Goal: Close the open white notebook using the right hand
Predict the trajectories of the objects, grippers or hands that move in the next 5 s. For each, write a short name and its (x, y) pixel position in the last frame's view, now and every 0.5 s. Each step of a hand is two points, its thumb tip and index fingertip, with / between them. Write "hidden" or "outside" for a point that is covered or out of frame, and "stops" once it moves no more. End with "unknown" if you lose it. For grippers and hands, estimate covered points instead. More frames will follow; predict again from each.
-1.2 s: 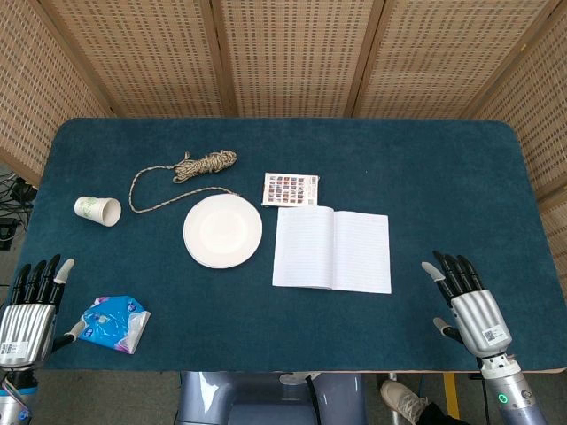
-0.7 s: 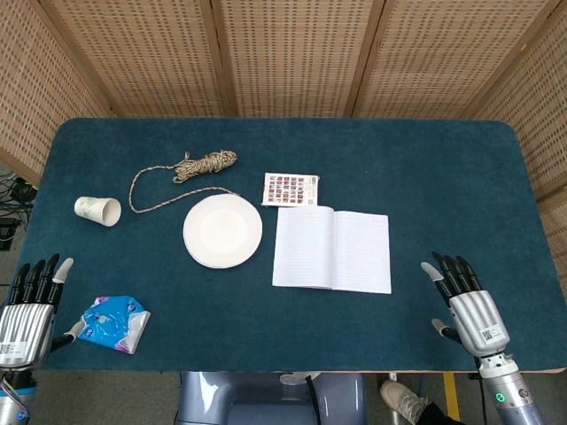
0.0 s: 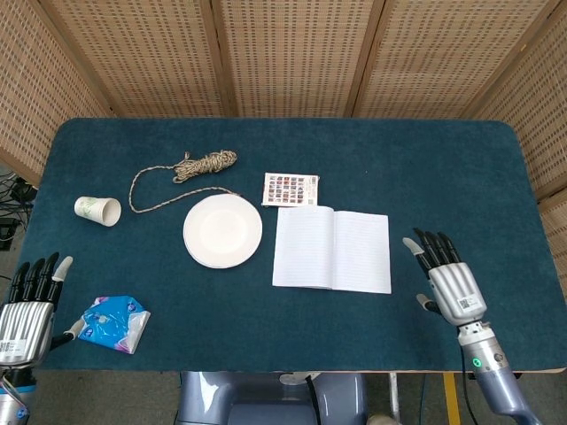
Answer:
white notebook with yellow spine: (331, 250) (331, 250) (331, 250) (331, 250) (331, 250) (331, 250) (331, 250) (331, 250) (333, 246) (337, 239) (340, 235)
right robot hand: (419, 296)/(404, 239) (364, 283)/(346, 228) (320, 288)/(302, 236) (302, 290)/(285, 239) (298, 287)/(282, 247) (299, 291)/(282, 251) (299, 290)/(283, 250) (299, 289)/(283, 248) (300, 283)/(286, 242) (305, 274)/(294, 236) (310, 268)/(304, 230)

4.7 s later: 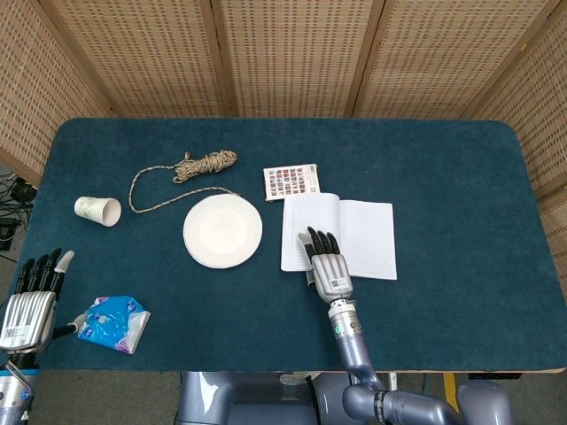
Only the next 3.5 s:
white notebook with yellow spine: (338, 236) (341, 234) (343, 231) (350, 224) (363, 220) (372, 220) stops
right robot hand: (308, 270)/(299, 234) (312, 267)/(307, 228) (316, 262)/(317, 222) (329, 252)/(330, 216) (346, 244)/(350, 208) (369, 240)/(379, 201) (384, 246)/(398, 204) (412, 279)/(410, 228)

